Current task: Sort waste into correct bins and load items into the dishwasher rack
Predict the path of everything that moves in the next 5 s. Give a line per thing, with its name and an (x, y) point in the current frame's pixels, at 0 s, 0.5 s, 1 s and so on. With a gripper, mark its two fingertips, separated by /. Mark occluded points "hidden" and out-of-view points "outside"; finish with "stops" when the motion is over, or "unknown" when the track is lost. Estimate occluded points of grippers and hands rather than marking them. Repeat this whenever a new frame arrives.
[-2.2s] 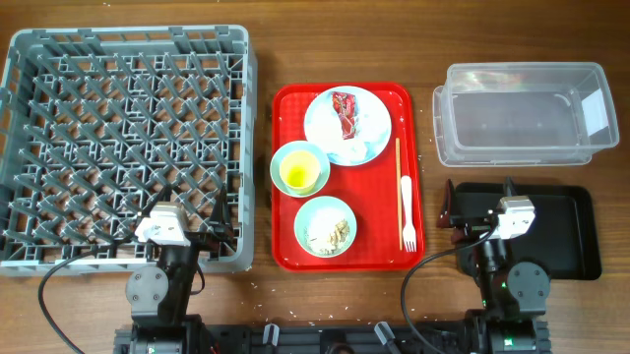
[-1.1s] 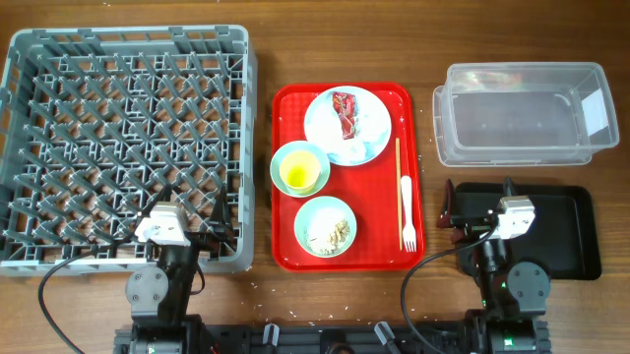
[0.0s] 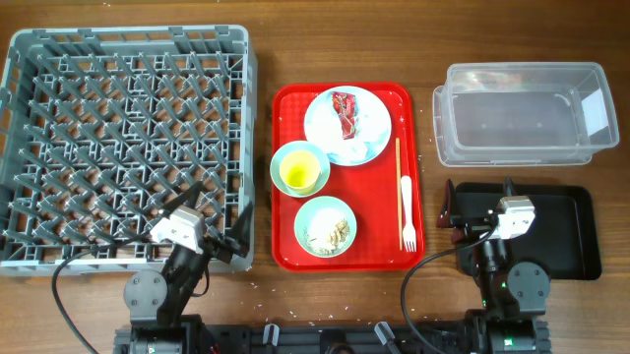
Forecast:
robot's left gripper: (202, 183)/(249, 202) (226, 185)/(268, 226) (209, 174)/(255, 197) (212, 166)/(256, 181) (266, 164)/(315, 178) (325, 89)/(377, 102) (307, 96)/(360, 105) (136, 129)/(186, 96) (84, 152)/(124, 106) stops
robot's right gripper: (449, 181)/(502, 178) (449, 181)/(502, 178) (449, 181)/(502, 178) (449, 181)/(502, 178) (449, 181)/(502, 178) (449, 181)/(502, 178) (449, 181)/(502, 178) (448, 182)/(503, 177) (456, 201)/(489, 169) (370, 88)/(406, 77) (342, 114)/(365, 128)

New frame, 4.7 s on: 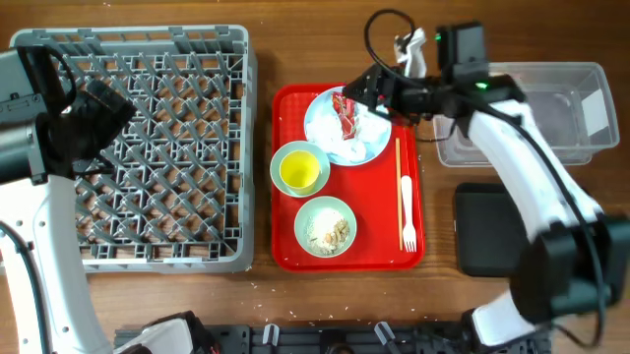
red wrapper: (345, 113) (345, 113) (346, 113) (349, 114) (417, 82) (504, 124) (506, 124) hidden (506, 124) hidden (507, 122)
crumpled white napkin: (356, 128) (356, 128) (356, 128) (356, 128) (356, 128) (356, 128) (366, 129) (416, 132) (491, 113) (502, 121) (487, 137)
robot's right gripper: (344, 93)/(368, 108) (345, 120)/(366, 133) (347, 123)/(358, 130) (349, 132)/(349, 132) (460, 78)/(460, 79) (447, 67)/(467, 86) (351, 136)/(374, 146) (403, 108)/(403, 108) (510, 61)/(510, 62) (458, 57)/(486, 81) (342, 118)/(369, 124)

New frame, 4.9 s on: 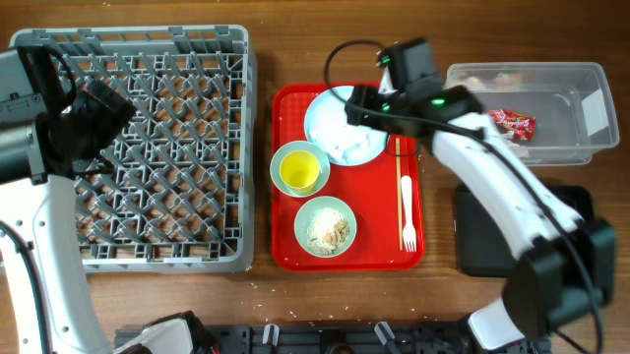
crumpled white napkin: (339, 138) (337, 139) (337, 139) (425, 133) (495, 129) (495, 129) (495, 129) hidden hidden (495, 129) (495, 129)
robot's left gripper: (82, 154)/(121, 107) (82, 153)/(121, 107) (82, 154)/(121, 107) (82, 154)/(121, 107) (82, 154)/(121, 107) (82, 154)/(121, 107) (82, 154)/(121, 107) (82, 154)/(121, 107) (82, 153)/(121, 106) (82, 153)/(121, 107) (198, 136)/(235, 104)
robot's right gripper: (348, 106)/(377, 113) (348, 132)/(364, 137) (358, 138)/(358, 138) (497, 81)/(498, 81) (487, 75)/(523, 102) (310, 124)/(347, 116) (252, 168)/(296, 144) (402, 73)/(455, 86) (428, 89)/(468, 120) (522, 81)/(555, 127) (524, 81)/(557, 128)

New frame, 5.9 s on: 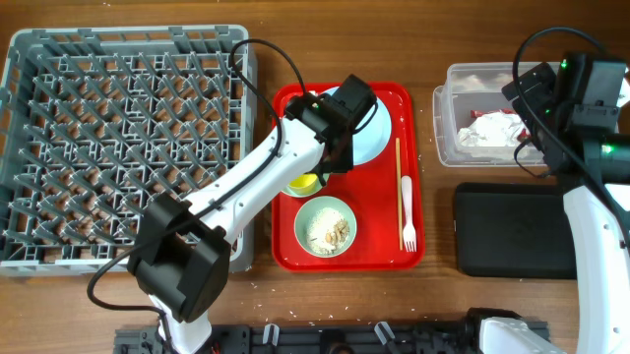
yellow cup: (299, 170) (284, 161) (270, 151) (242, 137) (174, 109) (154, 108) (148, 130) (148, 133) (142, 143) (138, 152) (134, 157)
robot's left gripper: (314, 162)/(334, 162) (313, 173)/(327, 174) (314, 179)/(314, 179) (239, 122)/(239, 122) (166, 90)/(166, 90) (136, 102)/(136, 102) (128, 121)/(128, 121) (127, 127)/(127, 127) (102, 163)/(102, 157) (163, 113)/(163, 113) (141, 136)/(141, 136)

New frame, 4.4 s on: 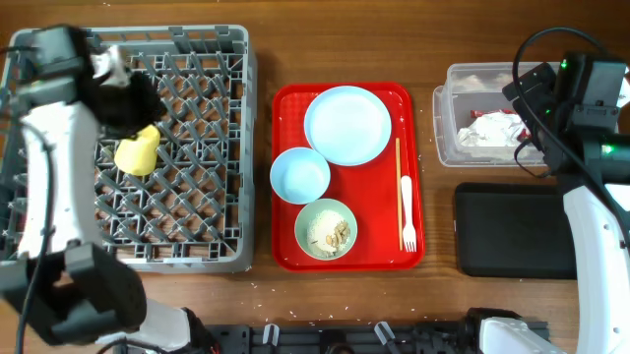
small light blue bowl: (299, 176) (299, 176) (299, 176) (299, 176) (299, 176) (299, 176) (297, 176) (261, 128) (197, 58) (143, 57) (136, 91)
robot's left gripper: (164, 109)/(164, 109) (150, 133)/(150, 133) (118, 149)/(118, 149) (286, 136)/(306, 133) (330, 168)/(345, 169) (324, 172)/(335, 173) (326, 177)/(326, 177) (327, 152)/(327, 152) (233, 47)/(233, 47) (147, 50)/(147, 50) (127, 73)/(127, 72)

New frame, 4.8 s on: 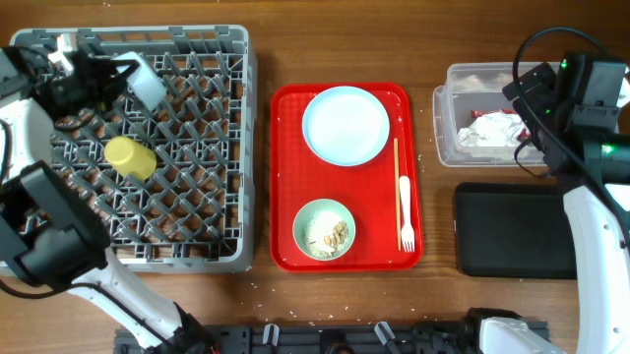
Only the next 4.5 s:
small light blue bowl: (141, 81) (128, 106) (129, 112) stops
light blue plate: (345, 126) (345, 126) (345, 126) (345, 126) (345, 126) (345, 126) (345, 126) (345, 126) (342, 125) (346, 79)
robot's left gripper: (139, 65)/(139, 65) (89, 106)/(78, 79) (153, 90)/(153, 90) (105, 122)/(105, 122) (93, 110)/(124, 70) (98, 119)/(129, 77) stops
robot's right gripper: (525, 81)/(558, 128) (525, 81)/(558, 128) (525, 81)/(558, 128) (525, 81)/(558, 128) (525, 81)/(558, 128) (496, 76)/(519, 124) (366, 102)/(401, 127) (361, 138)/(386, 158) (365, 152)/(374, 158) (386, 119)/(387, 119)

